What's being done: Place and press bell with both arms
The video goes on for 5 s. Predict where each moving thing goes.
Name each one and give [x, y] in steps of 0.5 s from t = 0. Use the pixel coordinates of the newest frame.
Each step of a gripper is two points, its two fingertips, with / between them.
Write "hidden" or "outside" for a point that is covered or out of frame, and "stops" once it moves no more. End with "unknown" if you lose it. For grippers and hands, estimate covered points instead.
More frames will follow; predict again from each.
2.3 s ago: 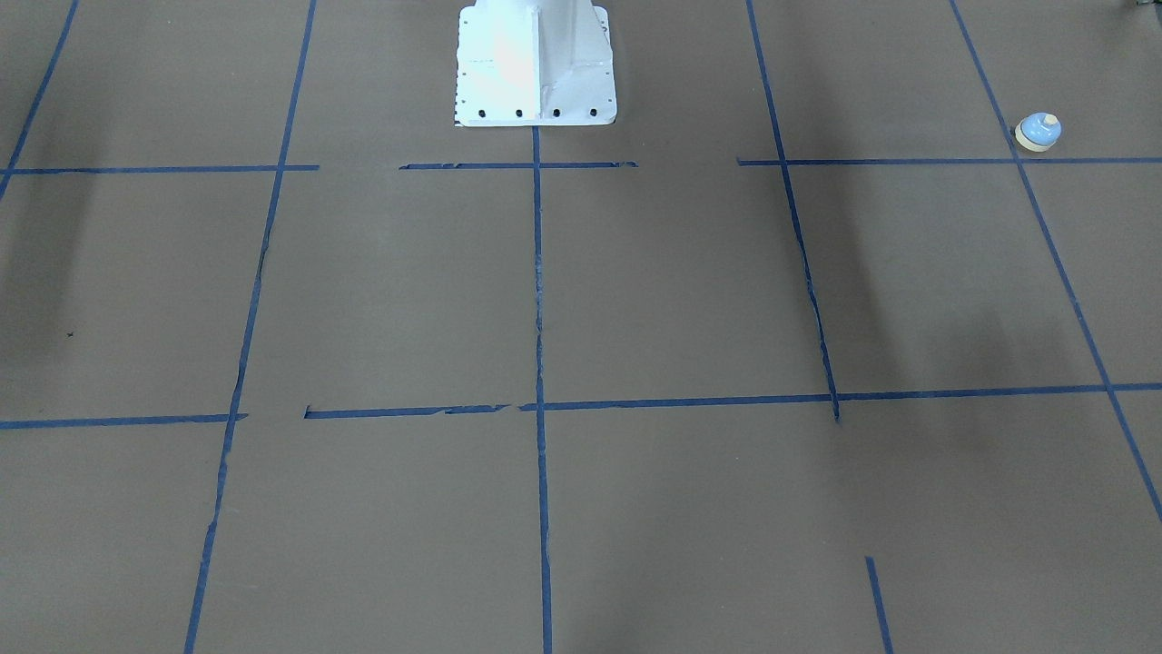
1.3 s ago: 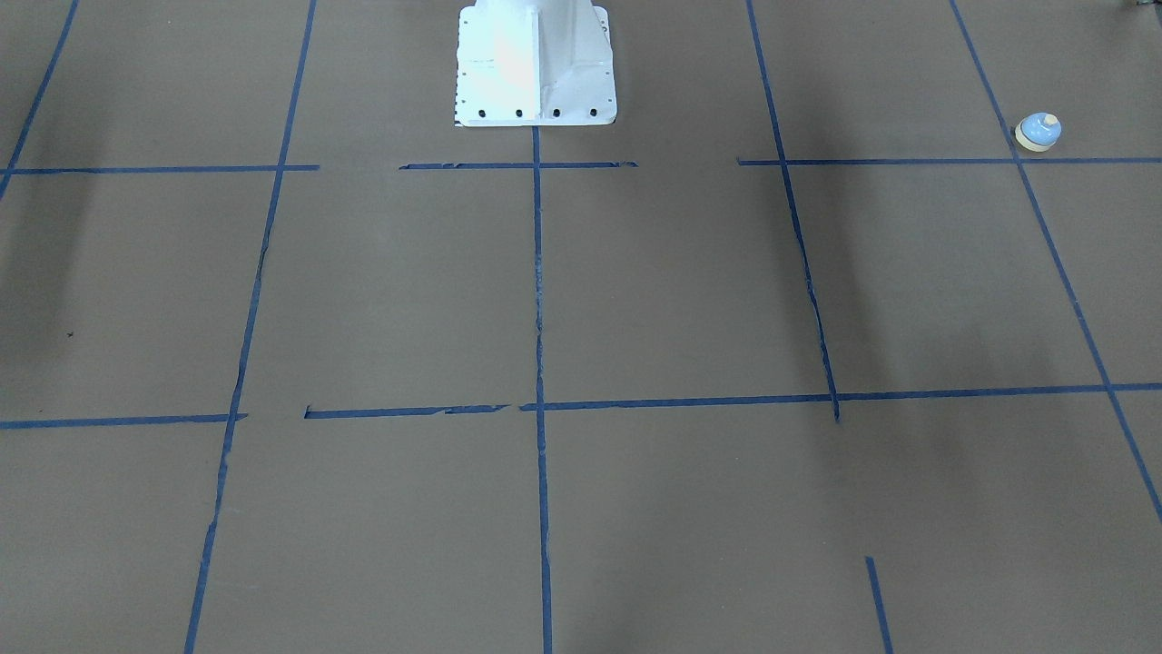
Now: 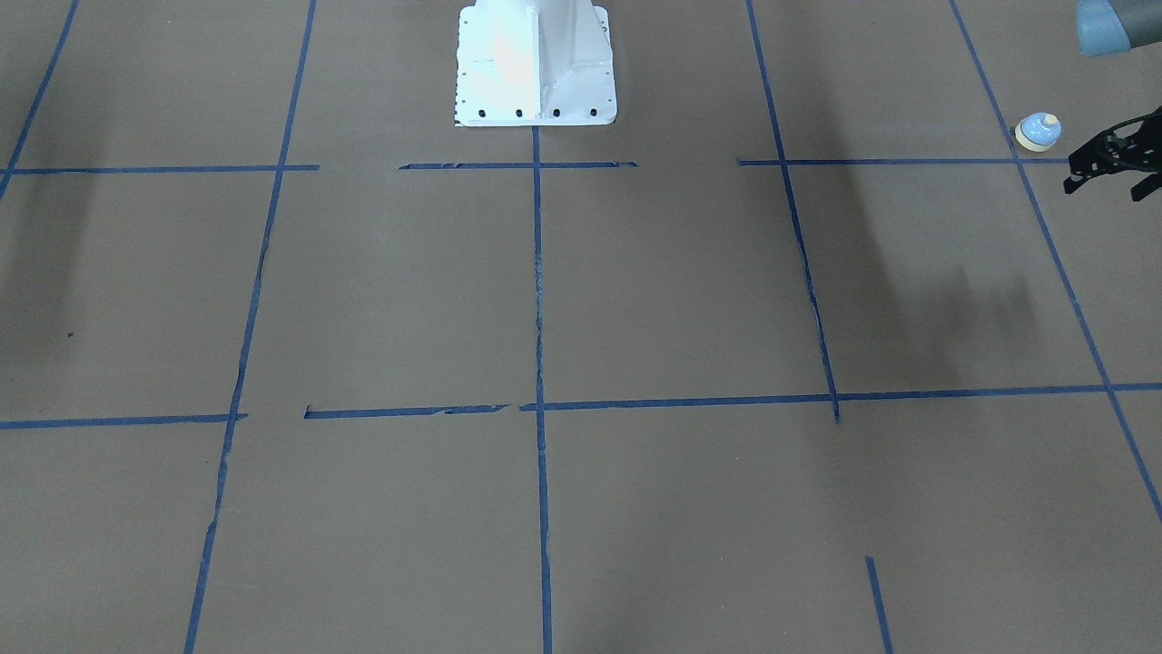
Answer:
small light blue bell: [1037, 131] [1037, 131] [1037, 131] [1037, 131] [1037, 131] [1038, 132] [1039, 133] [1008, 159] [974, 189] [941, 218] [816, 266]
robot's left gripper: [1131, 196]/[1069, 189] [1088, 169]/[1031, 161] [1075, 157]/[1021, 148] [1069, 149]/[1016, 140] [1068, 145]/[1016, 136] [1064, 143]/[1012, 134] [1064, 136]/[1016, 126] [1052, 136]/[1017, 127] [1019, 165]/[983, 157] [951, 221]/[914, 215] [852, 264]/[810, 262]

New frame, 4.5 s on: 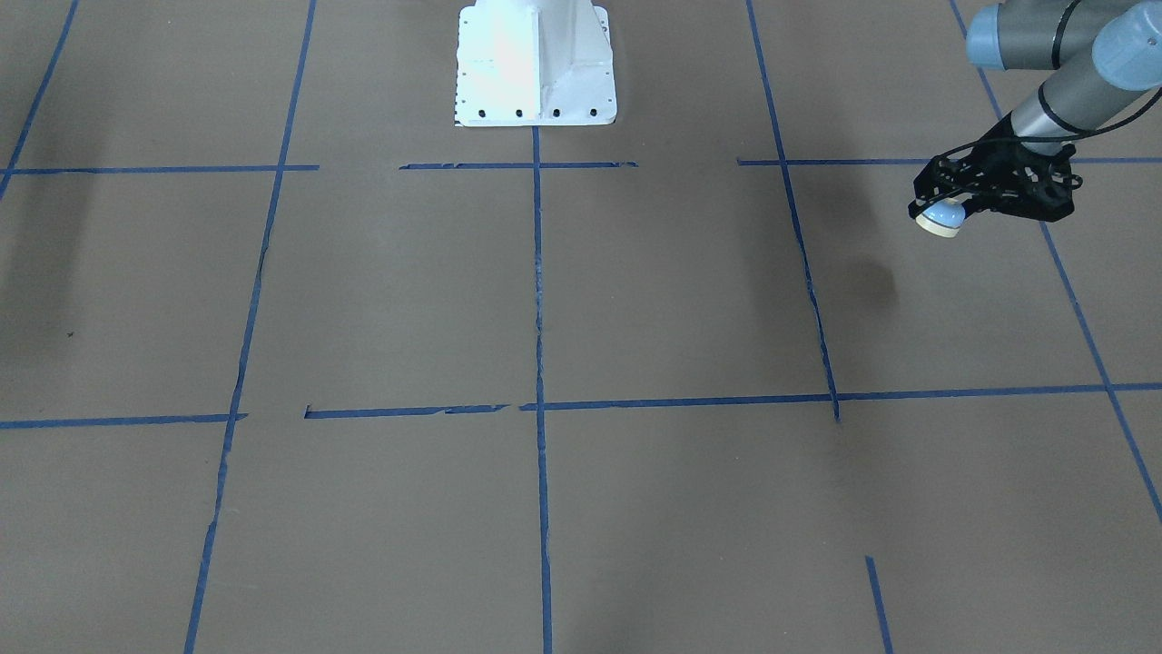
small light blue bell: [941, 218] [816, 266] [691, 314] [576, 360] [547, 385] [526, 405] stops
robot's left gripper: [951, 221]/[914, 215] [852, 264]/[810, 262] [702, 291]/[658, 297] [596, 355]/[552, 367] [564, 387]/[520, 400] [571, 383]/[508, 401] [582, 382]/[515, 400] [686, 369]/[618, 377] [877, 341]/[806, 334] [1109, 302]/[1030, 290] outside
robot's right gripper: outside outside outside outside outside outside outside outside outside [132, 265]/[51, 290] [322, 264]/[246, 289]

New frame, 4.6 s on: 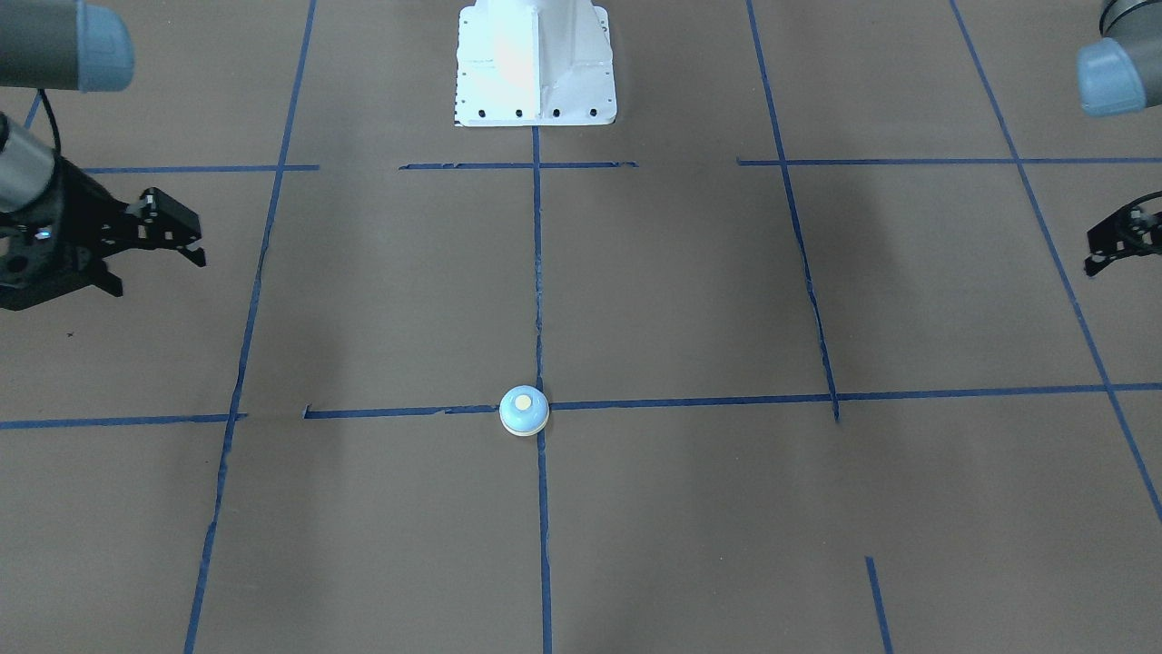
robot's left gripper: outside/[1090, 272] outside outside outside outside outside outside outside outside outside outside
robot's right gripper: [198, 263]/[120, 290] [362, 274]/[287, 296] [504, 343]/[436, 352] [543, 398]/[510, 400] [527, 405]/[527, 405] [523, 407]/[523, 407] [523, 406]/[523, 406] [541, 401]/[537, 401] [529, 402]/[479, 404] [367, 395]/[286, 408] [146, 327]/[58, 355]

